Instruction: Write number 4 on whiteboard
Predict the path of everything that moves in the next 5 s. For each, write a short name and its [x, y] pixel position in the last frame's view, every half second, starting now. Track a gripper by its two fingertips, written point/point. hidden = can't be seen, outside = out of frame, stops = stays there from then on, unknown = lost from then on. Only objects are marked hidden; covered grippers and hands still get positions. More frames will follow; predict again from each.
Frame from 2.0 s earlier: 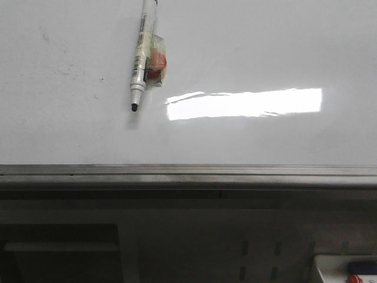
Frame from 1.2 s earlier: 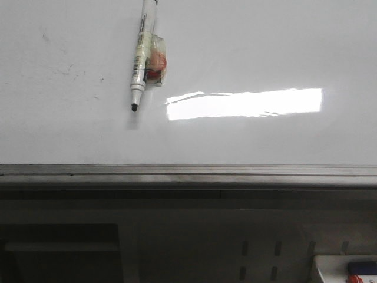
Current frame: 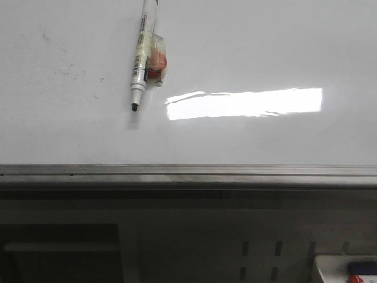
white marker with taped red magnet: [145, 52] [145, 52] [145, 52] [148, 52] [144, 45] [122, 29] [101, 12] [130, 11] [171, 14] [212, 16] [241, 32]
left gripper: outside outside [27, 22]/[57, 2] [130, 72]/[158, 63] [129, 74]/[144, 73] [89, 62]/[106, 63] [49, 50]/[68, 53] [37, 40]/[58, 45] [32, 32]/[55, 38] [27, 24]/[52, 31] outside
right gripper: outside outside outside outside outside outside outside outside outside [231, 21]/[223, 9] [249, 38]/[243, 27]

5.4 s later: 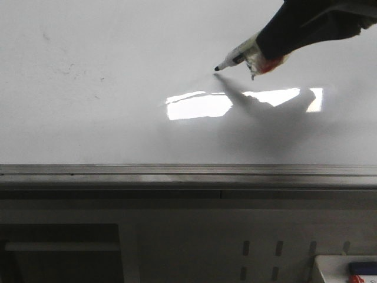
white marker with taped red magnet: [264, 44] [262, 52] [261, 60] [262, 62] [277, 41] [283, 29] [270, 50] [262, 106] hidden [52, 2] hidden
right gripper: [263, 52]/[259, 41] [261, 59]/[257, 48] [259, 65]/[255, 55] [260, 66]/[257, 56] [278, 42]/[274, 32] [286, 28]/[282, 18] [272, 51]/[267, 40] [261, 110]/[257, 98] outside outside outside

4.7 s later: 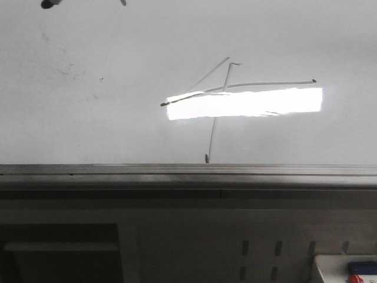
white marker with taped red magnet: [52, 2] hidden hidden hidden [74, 22] [96, 59] [94, 72] [92, 73] stops
left gripper: outside outside outside outside outside [86, 78]/[103, 75] [79, 78]/[102, 71] [53, 48]/[96, 34] outside outside outside

